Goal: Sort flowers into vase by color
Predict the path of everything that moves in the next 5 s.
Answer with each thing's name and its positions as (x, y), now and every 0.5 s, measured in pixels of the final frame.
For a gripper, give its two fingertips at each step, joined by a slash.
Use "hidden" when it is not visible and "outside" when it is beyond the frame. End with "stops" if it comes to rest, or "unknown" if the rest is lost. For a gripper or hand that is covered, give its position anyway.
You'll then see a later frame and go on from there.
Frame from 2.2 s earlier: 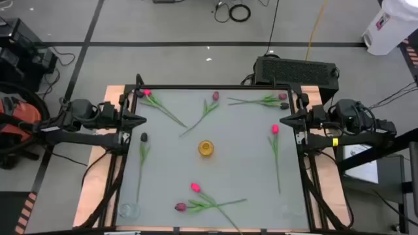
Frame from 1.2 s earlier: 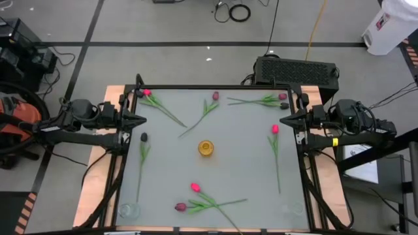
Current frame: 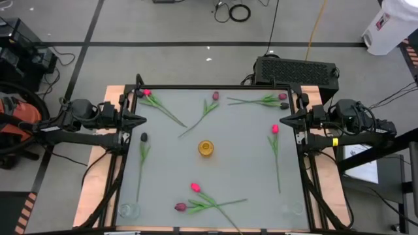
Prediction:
robot's left gripper: (148, 120)/(148, 122) (148, 120)/(148, 122) (148, 120)/(148, 122) (148, 120)/(148, 122) (147, 115)/(147, 116) (156, 115)/(156, 116) (161, 116)/(161, 117) stops
robot's right gripper: (278, 121)/(278, 121) (278, 121)/(278, 121) (278, 121)/(278, 121) (265, 124)/(265, 124) (265, 122)/(265, 122) (273, 123)/(273, 123) (281, 129)/(281, 129) (279, 133)/(281, 133) stops

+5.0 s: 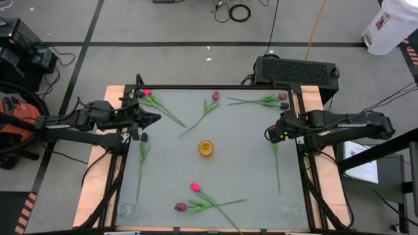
robot's right gripper: (277, 134)/(282, 132) (274, 133)/(279, 132) (276, 133)/(281, 131) (280, 135)/(285, 133) (280, 136)/(285, 134) (275, 135)/(280, 134) (277, 136)/(282, 135) (278, 136)/(283, 134) (276, 138)/(281, 137) (274, 143)/(279, 142) (274, 139)/(279, 138)

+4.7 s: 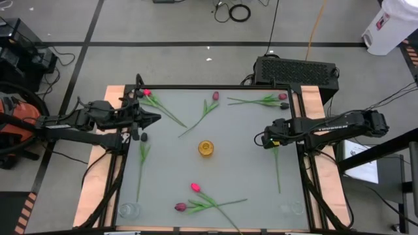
robot's right gripper: (274, 142)/(279, 141) (275, 137)/(280, 137) (274, 137)/(279, 136) (274, 138)/(279, 137) (273, 139)/(278, 138) (273, 139)/(278, 138) (272, 140)/(277, 139) (274, 141)/(274, 141) (274, 141)/(274, 141) (272, 142)/(272, 142) (264, 131)/(264, 131)

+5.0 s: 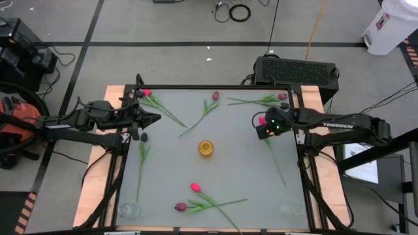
pink tulip: (270, 148) (261, 129) (247, 108) (226, 102) (213, 108) (202, 113) (199, 115) (197, 117) (196, 119) (195, 120) (193, 123)
robot's right gripper: (264, 131)/(264, 131) (255, 114)/(255, 114) (244, 96)/(244, 96) (222, 92)/(222, 91) (207, 102)/(207, 102) (198, 106)/(198, 106) (195, 108)/(195, 108) (191, 111)/(191, 111) (191, 111)/(191, 111) (191, 111)/(191, 111) (187, 115)/(187, 115)

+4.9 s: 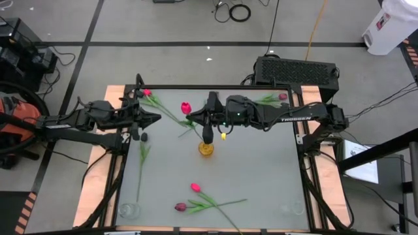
pink tulip: (193, 123) (193, 122) (193, 123) (193, 123) (193, 126) (194, 129) (196, 130) (199, 132) (200, 140) stops
amber glass vase: (206, 148) (206, 148) (206, 148) (206, 148) (206, 148) (206, 148) (206, 148) (206, 148) (219, 154) stops
robot's right gripper: (187, 115)/(187, 115) (188, 114)/(188, 114) (188, 115)/(188, 115) (188, 115)/(188, 115) (186, 117)/(186, 117) (188, 120)/(188, 120) (191, 123)/(191, 123) (194, 125)/(194, 125) (191, 133)/(191, 133) stops

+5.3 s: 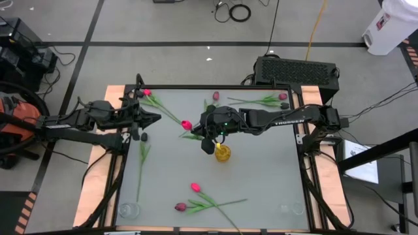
pink tulip: (201, 137) (202, 136) (203, 136) (204, 135) (204, 135) (204, 136) (208, 136) (213, 137) stops
robot's right gripper: (192, 131)/(192, 131) (195, 130)/(195, 130) (197, 127)/(197, 127) (198, 127)/(198, 127) (197, 127)/(197, 127) (196, 128)/(196, 128) (203, 129)/(203, 129) (209, 131)/(209, 131) (212, 131)/(212, 131) stops

